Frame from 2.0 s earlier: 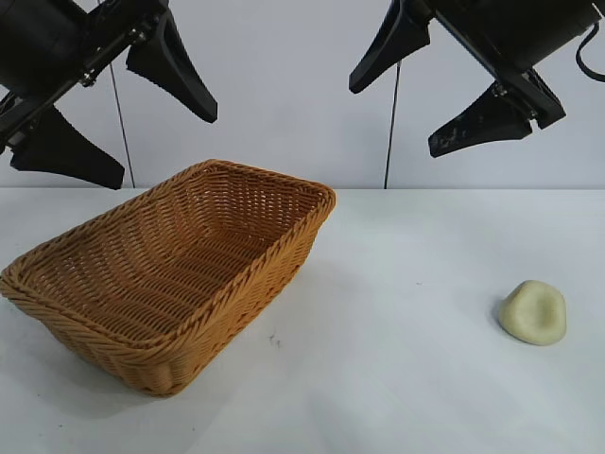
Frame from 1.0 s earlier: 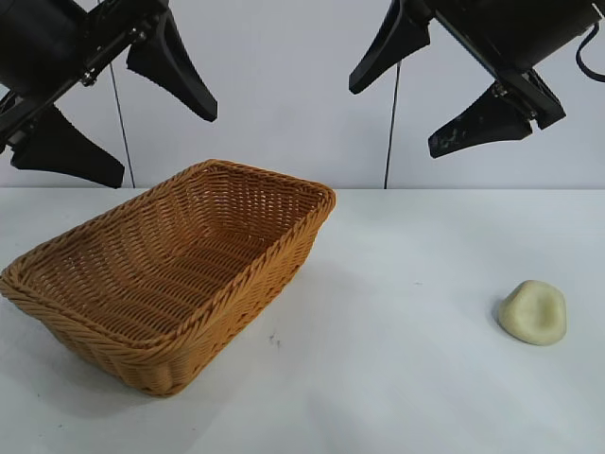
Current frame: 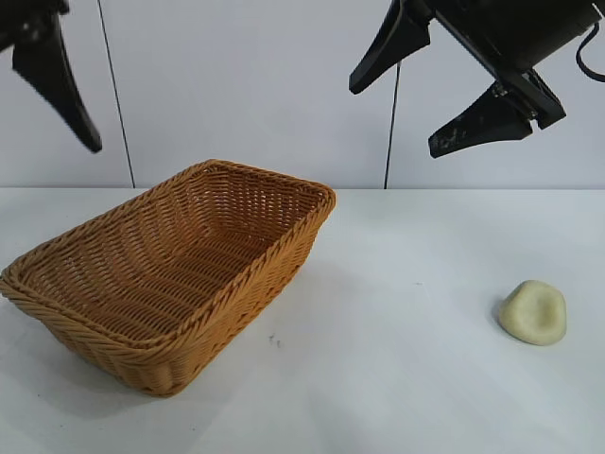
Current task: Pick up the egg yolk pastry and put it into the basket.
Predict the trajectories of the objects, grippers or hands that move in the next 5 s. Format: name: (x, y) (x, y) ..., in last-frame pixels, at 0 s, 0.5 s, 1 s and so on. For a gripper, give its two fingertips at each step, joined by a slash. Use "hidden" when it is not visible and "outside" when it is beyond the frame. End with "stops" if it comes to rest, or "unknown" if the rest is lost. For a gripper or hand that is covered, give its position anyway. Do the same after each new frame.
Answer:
brown wicker basket: (170, 274) (170, 274) (170, 274) (184, 269) (224, 218) (246, 222) (262, 269) (265, 286) stops
left gripper: (0, 175)/(98, 150) (2, 279)/(101, 220) (40, 377)/(130, 292) (72, 361)/(119, 311) (92, 264)/(109, 254) (103, 243)/(123, 240) (116, 269)/(136, 269) (105, 283)/(164, 274) (89, 276)/(189, 258) (53, 171)/(147, 167) (4, 152)/(60, 149)

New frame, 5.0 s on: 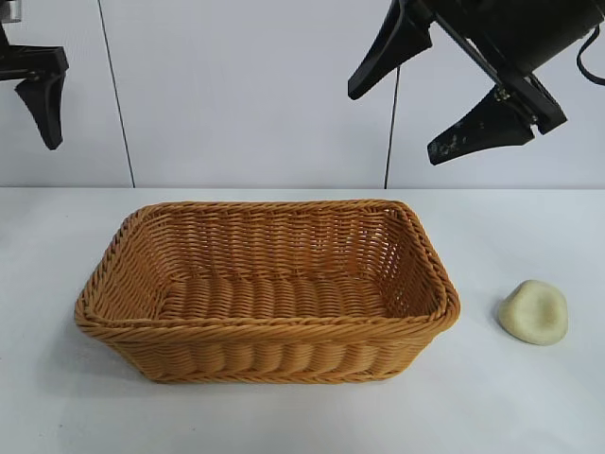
pale yellow egg yolk pastry: (533, 313) (533, 313) (533, 313) (533, 313) (533, 313) (533, 313) (533, 313) (533, 313) (534, 312) (536, 287) (538, 173)
right gripper: (351, 96)/(430, 160) (351, 96)/(430, 160) (351, 96)/(430, 160) (351, 96)/(430, 160) (351, 98)/(431, 161) (401, 118)/(490, 164) (486, 187)/(587, 201) (492, 280)/(588, 291) (500, 308)/(575, 314) (522, 286)/(555, 280) (524, 171)/(557, 164)

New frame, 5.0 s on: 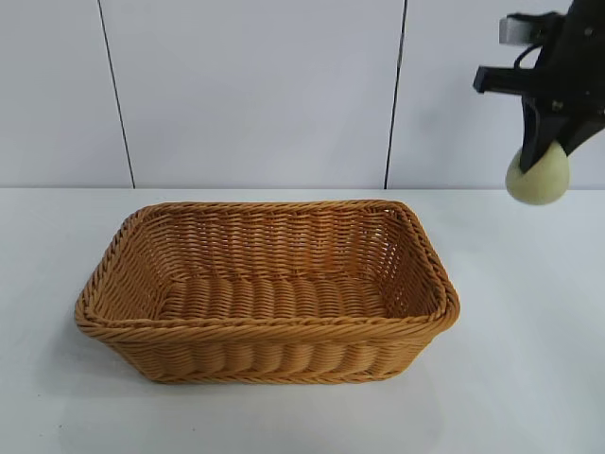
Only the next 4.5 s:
pale yellow egg yolk pastry: (538, 173) (447, 169) (303, 213) (267, 284) (266, 289) (265, 295) stops
right gripper: (524, 171)/(557, 164) (433, 168)/(464, 159) (290, 213)/(316, 202) (272, 265)/(302, 256) (328, 201)/(383, 196) (383, 138)/(465, 135) (471, 113)/(562, 117) outside outside outside

